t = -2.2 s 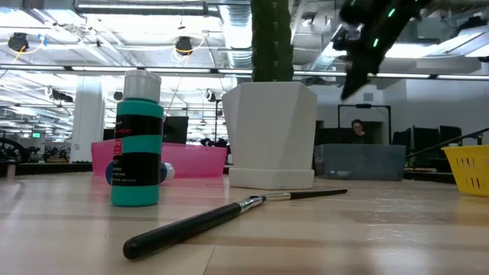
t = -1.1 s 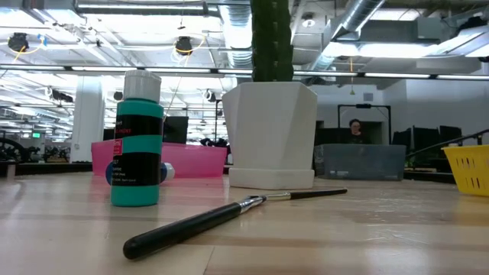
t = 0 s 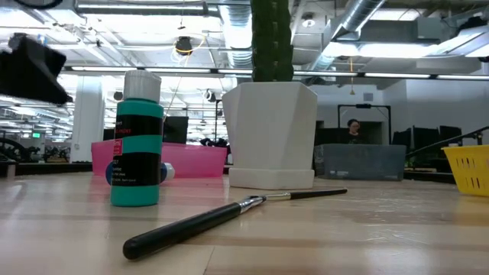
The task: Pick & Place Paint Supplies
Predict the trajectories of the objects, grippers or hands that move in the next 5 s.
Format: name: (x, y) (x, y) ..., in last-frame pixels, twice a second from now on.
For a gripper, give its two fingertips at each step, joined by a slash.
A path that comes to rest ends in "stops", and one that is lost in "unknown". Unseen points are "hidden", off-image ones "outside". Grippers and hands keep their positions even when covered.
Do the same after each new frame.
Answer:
teal paint bottle: (138, 141) (138, 141) (138, 141) (138, 141) (138, 141) (168, 103) hidden hidden (247, 8) (248, 8) (252, 6)
robot's left gripper: (67, 101)/(3, 89) (116, 169)/(77, 172) (145, 182)/(108, 183) (154, 178)/(121, 178) (151, 175)/(131, 175) (172, 148)/(157, 143) (206, 22)/(195, 3) outside outside outside outside

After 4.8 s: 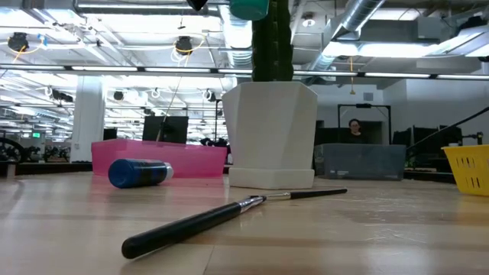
teal paint bottle: (249, 8) (255, 5) (258, 3) (259, 2) hidden (438, 11) (465, 56) (483, 97) (486, 118) hidden hidden
robot's left gripper: outside outside outside outside (213, 21)/outside (179, 5)/outside (179, 4)/outside (163, 6)/outside stops
robot's right gripper: outside outside outside outside outside outside outside/(458, 9) (475, 80)/(472, 88) outside outside outside

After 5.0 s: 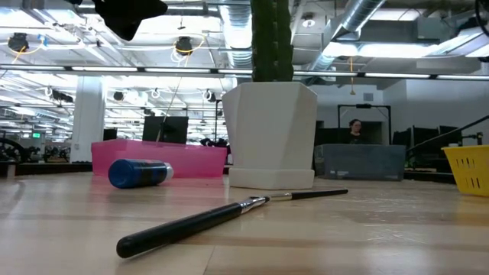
robot's left gripper: (163, 6)/outside (163, 6)/outside (163, 6)/outside (163, 6)/outside (163, 6)/outside (163, 6)/outside (164, 5)/outside (164, 5)/outside (164, 5)/outside (164, 4)/outside (147, 30)/(108, 1)
robot's right gripper: outside outside outside outside outside outside outside outside/(455, 11) outside outside outside

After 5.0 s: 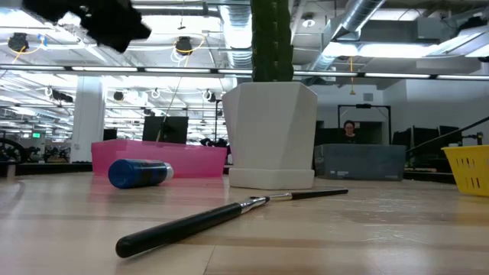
robot's left gripper: (147, 30)/(108, 1) (170, 59)/(138, 22) outside outside outside (195, 114)/(188, 124) (231, 154)/(235, 161) (241, 155)/(248, 161) (254, 155)/(263, 159) (264, 150)/(274, 155) (255, 168)/(264, 172)

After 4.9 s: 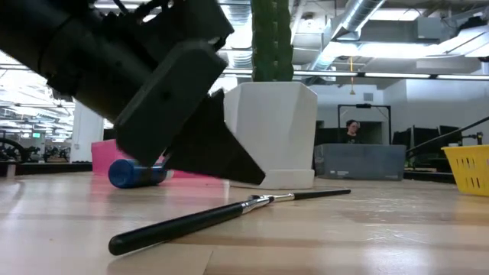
thin black paintbrush: (305, 196) (305, 196) (305, 196) (305, 196) (306, 196) (309, 196) (320, 197) (333, 199) (329, 199) (318, 132) (326, 43)
thick black paintbrush: (190, 224) (190, 224) (190, 224) (190, 224) (207, 224) (224, 224) (214, 225) (216, 225) stops
robot's left gripper: (253, 169)/(262, 174) (257, 169)/(267, 172) (258, 169)/(268, 173) (249, 181)/(258, 185) (251, 182)/(261, 186) (263, 207)/(273, 212) (257, 212)/(262, 214) (256, 215)/(256, 215) (256, 205)/(256, 205) (247, 120)/(247, 120) (256, 66)/(256, 66)

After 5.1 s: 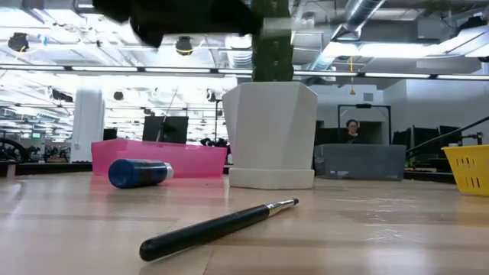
robot's left gripper: (255, 29)/(255, 29) outside outside outside outside outside outside outside outside outside outside

